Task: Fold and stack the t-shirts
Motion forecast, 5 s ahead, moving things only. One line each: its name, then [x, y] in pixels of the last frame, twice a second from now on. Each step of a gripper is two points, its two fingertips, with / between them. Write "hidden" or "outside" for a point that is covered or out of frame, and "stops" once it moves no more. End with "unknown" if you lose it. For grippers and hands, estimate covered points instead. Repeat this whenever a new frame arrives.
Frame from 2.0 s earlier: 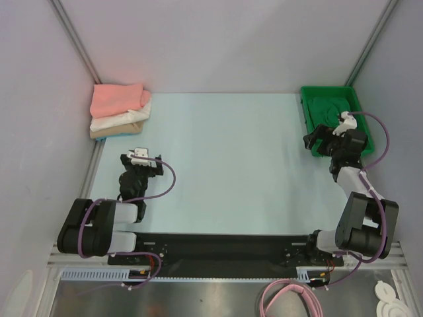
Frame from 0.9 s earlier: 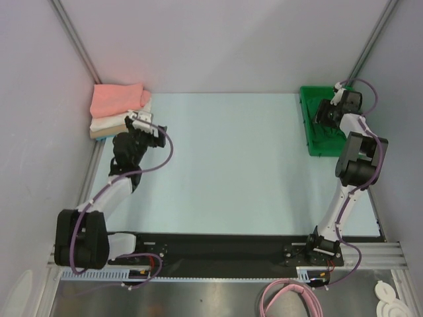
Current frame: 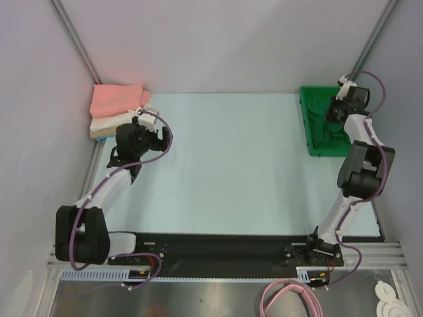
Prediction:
green t-shirt: [330, 122] [329, 127] [330, 132] [332, 133] [332, 133] [331, 133] [320, 130] [293, 132] [253, 150] [237, 157] [238, 154]
robot's left gripper: [154, 129]/[172, 135] [151, 131]/[170, 140] [154, 139]/[173, 150] [157, 144]/[175, 154] [157, 145]/[175, 155] [158, 146]/[175, 156] [158, 147]/[176, 157] [147, 142]/[168, 149] [145, 142]/[166, 148] [138, 139]/[160, 145] [138, 140]/[160, 146]
robot's right gripper: [325, 116]/[325, 116] [322, 79]/[322, 79] [317, 110]/[333, 109] [320, 129]/[335, 130] [329, 129]/[343, 130] [335, 130]/[349, 132] [335, 133]/[335, 133] [281, 110]/[281, 110] [274, 115]/[281, 110] [245, 180]/[248, 172] [242, 178]/[244, 173]

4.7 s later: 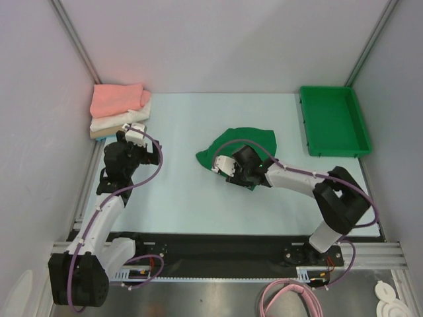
green t-shirt: [237, 157] [238, 152] [239, 147] [237, 147] [227, 155] [218, 160] [221, 160] [222, 159] [223, 154] [220, 161] [219, 161]
robot's left gripper: [138, 140]/[160, 145] [138, 141]/[160, 146] [133, 139]/[156, 144] [124, 139]/[149, 142] [124, 138]/[149, 143] [162, 149]/[177, 159] [173, 174]/[184, 184] [178, 176]/[178, 176] [162, 149]/[162, 149] [156, 138]/[156, 138] [138, 126]/[160, 135]
robot's right gripper: [242, 181]/[245, 172] [243, 176]/[243, 176] [223, 134]/[223, 134] [214, 97]/[214, 97] [193, 126]/[195, 116] [253, 166]/[257, 157] [256, 168]/[261, 159] [260, 169]/[261, 166] [272, 144]/[272, 144] [282, 141]/[282, 141] [280, 139]/[298, 123]

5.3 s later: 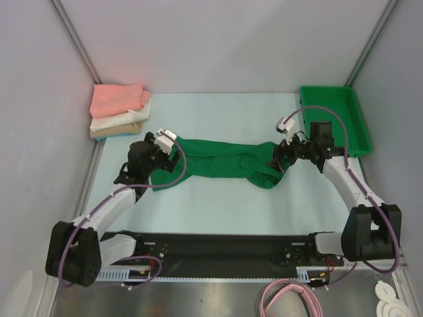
robot's left gripper: [159, 143]/[177, 155] [159, 150]/[177, 161] [157, 148]/[176, 158] [156, 148]/[175, 158] [154, 148]/[173, 157] [153, 147]/[168, 153] [151, 144]/[161, 146] [155, 149]/[163, 150] [156, 148]/[162, 148] [158, 146]/[158, 146] [148, 143]/[148, 143]
robot's right gripper: [266, 163]/[276, 148] [275, 179]/[283, 165] [274, 176]/[280, 165] [276, 176]/[282, 167] [279, 168]/[279, 168] [275, 149]/[275, 149] [272, 154]/[272, 154] [272, 154]/[272, 154] [272, 155]/[272, 155] [272, 155]/[272, 155] [288, 145]/[288, 145]

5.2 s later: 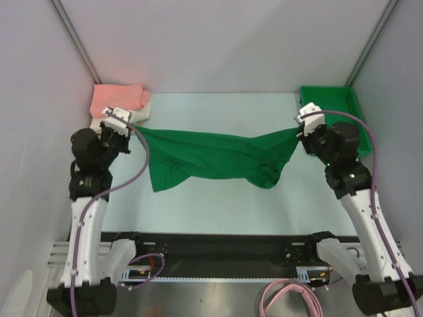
green t-shirt: [215, 156] [209, 179] [210, 201] [218, 203] [217, 188] [218, 172] [218, 161] [218, 167] [219, 171] stops
robot's left gripper: [130, 126]/[130, 126] [83, 150]/[83, 150] [38, 176]/[38, 176] [114, 121]/[114, 121] [146, 138]/[146, 138] [144, 121]/[144, 121] [146, 115]/[146, 115] [146, 130]/[146, 130] [146, 134]/[146, 134] [144, 139]/[144, 139] [145, 142]/[145, 142]
robot's right gripper: [301, 129]/[301, 129] [344, 126]/[344, 126] [396, 152]/[396, 152] [324, 101]/[324, 101] [297, 128]/[297, 128] [287, 100]/[287, 100] [285, 108]/[285, 108] [290, 117]/[290, 117] [286, 140]/[286, 140] [286, 145]/[286, 145] [284, 151]/[284, 151]

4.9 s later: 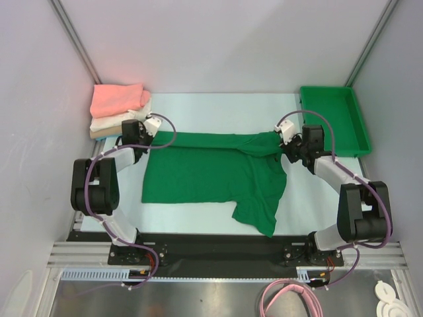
robot's left gripper: [145, 141]/[145, 141] [146, 144]/[146, 144] [146, 147]/[146, 147] [147, 152]/[147, 152] [147, 150]/[147, 150] [142, 151]/[154, 158] [166, 148]/[166, 148] [173, 166]/[173, 166] stops
robot's right gripper: [285, 151]/[285, 151] [284, 154]/[284, 154] [284, 155]/[284, 155] [285, 156]/[285, 156] [288, 155]/[288, 155] [287, 156]/[287, 156] [284, 156]/[284, 156] [282, 143]/[282, 142] [282, 138]/[288, 134] [266, 165]/[268, 163] [258, 167]/[261, 164]

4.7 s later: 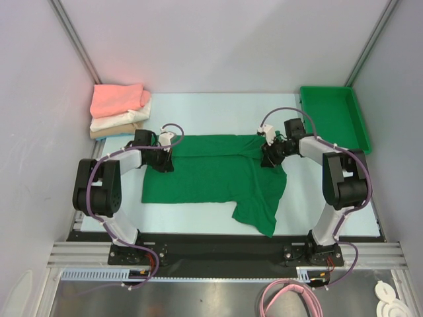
green t-shirt: [219, 173] [219, 173] [219, 173] [219, 173] [219, 173] [219, 174] [219, 174] [220, 173] [221, 169] [222, 164] [223, 163]
robot's left gripper: [174, 169]/[174, 169] [174, 169]/[174, 169] [174, 169]/[174, 169] [174, 169]/[174, 169] [174, 169]/[174, 169] [174, 169]/[174, 169] [172, 156]/[172, 156] [169, 143]/[169, 143] [169, 138]/[169, 138] [168, 126]/[168, 126] [167, 120]/[172, 123]
robot's right gripper: [261, 165]/[264, 162] [258, 165]/[261, 161] [253, 159]/[257, 155] [256, 157]/[256, 156] [257, 154]/[257, 154] [254, 167]/[255, 165] [266, 154]/[270, 150] [269, 144]/[273, 140] [272, 137]/[277, 134] [274, 128]/[280, 125] [286, 124]/[293, 119]

